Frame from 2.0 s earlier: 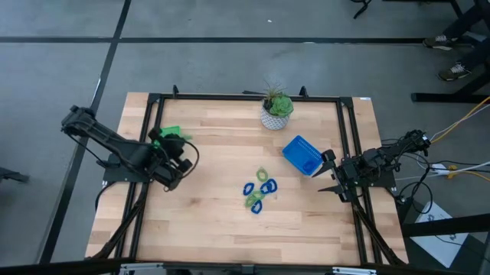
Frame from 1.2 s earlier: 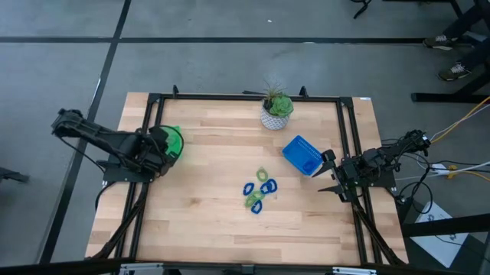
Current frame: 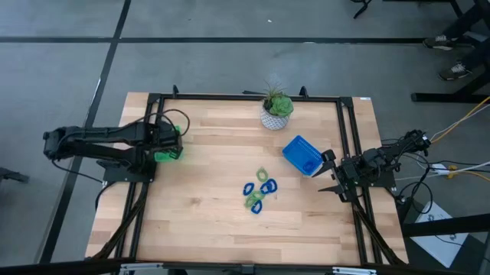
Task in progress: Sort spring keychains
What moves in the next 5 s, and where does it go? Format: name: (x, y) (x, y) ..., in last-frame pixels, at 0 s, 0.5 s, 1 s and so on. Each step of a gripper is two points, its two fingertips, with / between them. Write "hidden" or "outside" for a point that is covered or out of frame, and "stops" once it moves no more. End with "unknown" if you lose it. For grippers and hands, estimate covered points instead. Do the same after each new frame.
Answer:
blue spring keychain: (248, 189) (248, 189) (248, 189) (248, 189) (248, 189) (248, 189) (248, 189) (248, 187) (246, 181) (245, 173) (249, 173)
robot's left gripper: (165, 144)/(167, 144) (170, 142)/(176, 145) (207, 146)/(211, 151) (237, 164)/(238, 171) (246, 179)/(245, 187) (245, 183)/(243, 191) (253, 182)/(251, 190) (249, 178)/(248, 186) (244, 170)/(244, 177) (244, 169)/(244, 169) (252, 161)/(252, 161)

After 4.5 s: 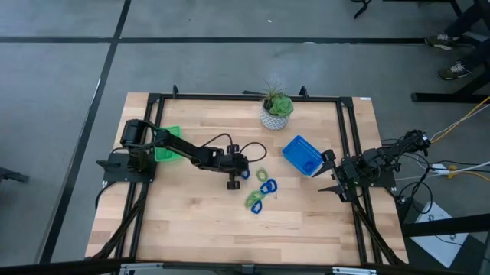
blue spring keychain: (245, 173) (249, 173) (253, 173) (255, 174) (253, 176) (250, 170) (246, 180) (248, 179) (249, 173) (250, 172) (251, 169)
robot's left gripper: (244, 169)/(244, 169) (252, 161)/(252, 161) (257, 168)/(257, 168) (254, 170)/(254, 171) (254, 170)/(254, 170) (250, 166)/(250, 166) (245, 175)/(245, 175) (247, 174)/(247, 174) (248, 168)/(248, 168) stops
robot's right gripper: (318, 191)/(313, 178) (318, 191)/(313, 178) (318, 191)/(313, 178) (321, 188)/(314, 176) (318, 172)/(314, 161) (306, 158)/(306, 151) (284, 170)/(287, 161) (260, 171)/(264, 162) (253, 174)/(257, 164) (247, 175)/(250, 167) (250, 172)/(251, 171)

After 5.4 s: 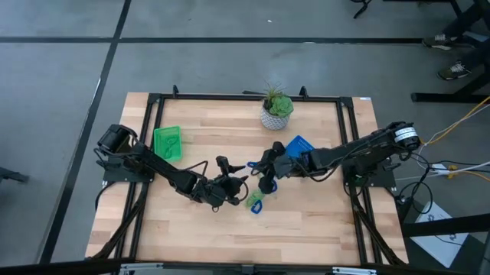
blue spring keychain: (253, 164) (272, 162) (291, 159) (295, 159) (299, 158) (302, 158) hidden hidden (301, 158) stops
robot's left gripper: (245, 167)/(248, 176) (244, 170)/(247, 179) (245, 175)/(247, 185) (245, 176)/(247, 185) (245, 176)/(246, 185) (245, 176)/(246, 185) (247, 178)/(248, 187) (245, 184)/(245, 193) (246, 188)/(246, 197) stops
robot's right gripper: (253, 167)/(254, 166) (276, 161)/(276, 160) (287, 156)/(288, 155) (300, 151)/(301, 150) (306, 147)/(307, 146) (305, 149)/(309, 147) (297, 150)/(306, 145) (274, 158)/(281, 150) (268, 173)/(272, 163) (270, 192)/(270, 180) (269, 193)/(269, 182)

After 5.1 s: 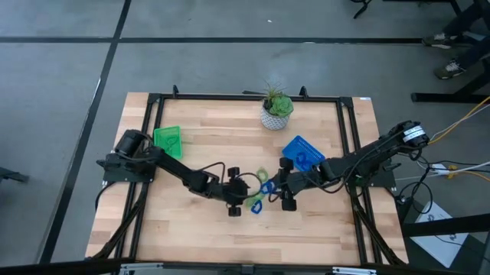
green spring keychain: (250, 201) (251, 202) (251, 202) (247, 198) (234, 189) (218, 177) (208, 163) (197, 150) (189, 143) (178, 143) hidden
robot's left gripper: (250, 189)/(250, 196) (253, 193)/(252, 200) (252, 198)/(251, 201) (247, 199)/(246, 200) (237, 186)/(237, 187) (219, 171)/(219, 172) (204, 155)/(205, 156) (196, 145)/(196, 145) (190, 139)/(191, 140) (176, 137)/(176, 138) (166, 142)/(167, 142)
robot's right gripper: (269, 193)/(269, 182) (269, 192)/(269, 182) (269, 192)/(269, 182) (269, 192)/(269, 181) (269, 192)/(269, 181) (269, 191)/(269, 180) (269, 190)/(269, 180) (268, 189)/(269, 178) (268, 189)/(269, 178) (268, 186)/(269, 175) (267, 183)/(268, 172)

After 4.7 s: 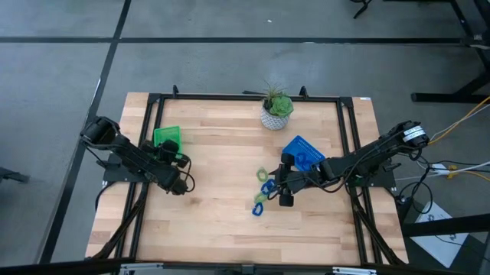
green spring keychain: (262, 175) (262, 175) (262, 175) (262, 175) (262, 175) (262, 175) (262, 175) (262, 175) (261, 174) (259, 172) (254, 168)
robot's left gripper: (168, 140)/(169, 140) (166, 142)/(169, 143) (167, 141)/(173, 143) (177, 144)/(184, 148) (211, 157)/(215, 163) (227, 172)/(229, 179) stops
robot's right gripper: (268, 186)/(269, 175) (267, 182)/(268, 171) (267, 183)/(268, 173) (266, 184)/(267, 173) (270, 183)/(272, 173) (275, 181)/(280, 173) (276, 185)/(280, 177) (272, 185)/(276, 178) (271, 182)/(274, 175) (272, 179)/(272, 178) (262, 167)/(262, 167)

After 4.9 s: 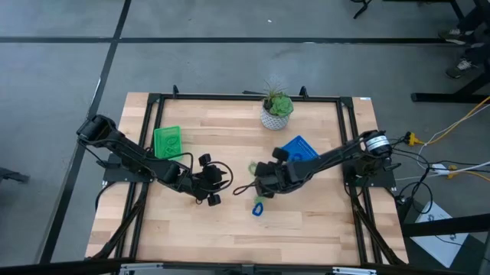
blue spring keychain: hidden hidden hidden (257, 185) (271, 170) (279, 162) (284, 159) (280, 157) (283, 157) (293, 159) (296, 159)
robot's right gripper: (265, 168)/(265, 167) (256, 180)/(256, 179) (257, 185)/(258, 184) (259, 182)/(260, 181) (275, 167)/(276, 166) (283, 159)/(284, 158) (288, 156)/(289, 155) (283, 156)/(283, 155) (285, 155)/(285, 154) (302, 151)/(302, 151) (303, 150)/(305, 149)

